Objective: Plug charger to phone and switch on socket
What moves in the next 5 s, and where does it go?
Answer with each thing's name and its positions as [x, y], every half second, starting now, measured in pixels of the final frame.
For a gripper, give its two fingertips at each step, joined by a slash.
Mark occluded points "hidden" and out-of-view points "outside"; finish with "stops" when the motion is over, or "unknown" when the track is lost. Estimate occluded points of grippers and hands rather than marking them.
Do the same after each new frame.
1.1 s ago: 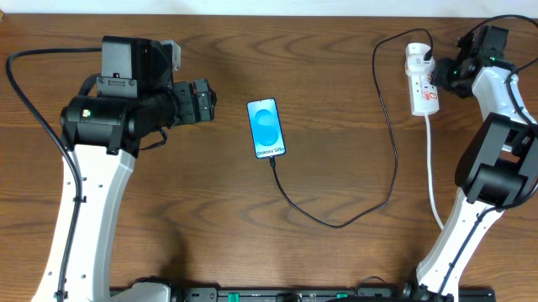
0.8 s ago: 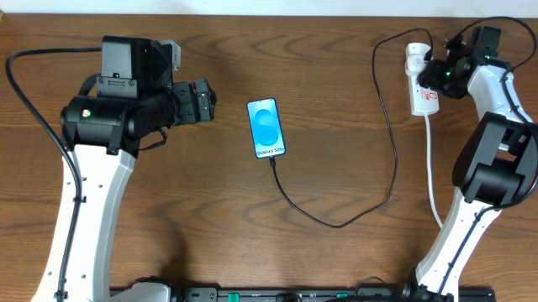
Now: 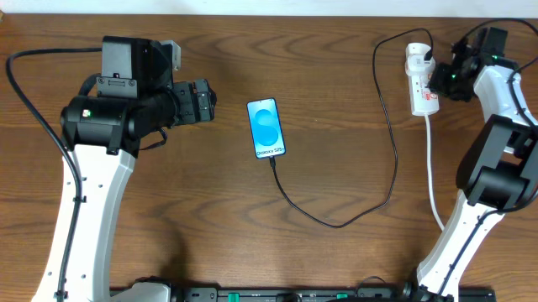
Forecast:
robot's left gripper: [173, 99]/[216, 95] [173, 99]/[216, 95] [173, 99]/[216, 95] [173, 99]/[216, 95] [173, 99]/[216, 95] [173, 99]/[216, 95] [173, 99]/[216, 95] [173, 99]/[216, 95] [173, 99]/[216, 95] [161, 99]/[206, 96] [155, 125]/[201, 139]
robot's right gripper: [431, 85]/[438, 87] [473, 73]/[473, 73] [476, 101]/[496, 109] [457, 172]/[515, 189] [434, 223]/[500, 225] [402, 175]/[457, 165] [373, 176]/[420, 162] [370, 179]/[415, 166] stops

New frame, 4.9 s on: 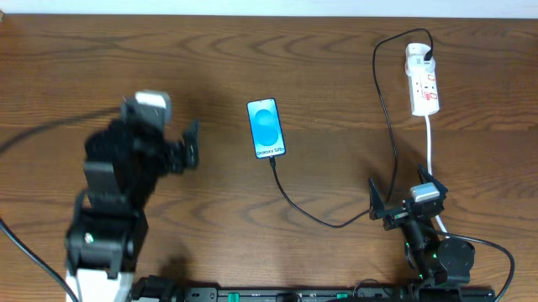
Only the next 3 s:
robot's left gripper: [148, 110]/[197, 120] [160, 160]/[204, 173] [162, 169]/[204, 181] stops

